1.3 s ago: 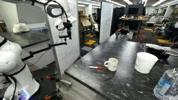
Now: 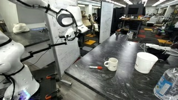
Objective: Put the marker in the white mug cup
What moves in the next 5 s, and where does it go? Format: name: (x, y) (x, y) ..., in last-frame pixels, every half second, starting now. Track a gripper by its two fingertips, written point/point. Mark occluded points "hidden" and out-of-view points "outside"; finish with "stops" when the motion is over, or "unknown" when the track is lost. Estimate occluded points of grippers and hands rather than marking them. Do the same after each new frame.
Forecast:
marker with red cap: (96, 68) (96, 68) (96, 68) (96, 68) (96, 68) (96, 62) (97, 57) (98, 51) (104, 53) (108, 55) (109, 57)
gripper: (82, 49)/(82, 44) (88, 58)/(88, 53) (88, 65)/(89, 60) (87, 69)/(88, 63) (90, 69)/(91, 64) (91, 69)/(91, 66) (93, 64)/(93, 63) (93, 50)/(93, 49) (98, 54)/(99, 52) (103, 52)/(104, 50) (104, 53)/(105, 52)

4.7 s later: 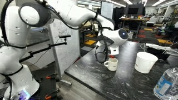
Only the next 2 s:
marker with red cap: (109, 55) (110, 58) (112, 62) stops
gripper: (104, 52)/(105, 51) (104, 54)/(106, 52) (106, 54)/(109, 51) (106, 48)/(109, 43) (109, 41)/(109, 36)

